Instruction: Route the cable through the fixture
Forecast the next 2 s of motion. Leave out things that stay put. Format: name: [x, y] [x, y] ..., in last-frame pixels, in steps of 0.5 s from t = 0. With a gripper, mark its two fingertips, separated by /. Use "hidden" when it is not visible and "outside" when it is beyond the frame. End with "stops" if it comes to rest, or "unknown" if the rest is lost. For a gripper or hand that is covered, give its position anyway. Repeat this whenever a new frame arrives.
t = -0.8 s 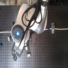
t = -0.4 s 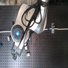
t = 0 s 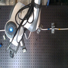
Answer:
white cable with colored markers: [32, 30] [31, 30] [31, 31] [31, 31] [31, 32]
robot gripper: [19, 29]/[19, 30] [17, 28]/[17, 29] [13, 26]/[13, 28] [12, 27]/[13, 28] [13, 28]/[13, 29]

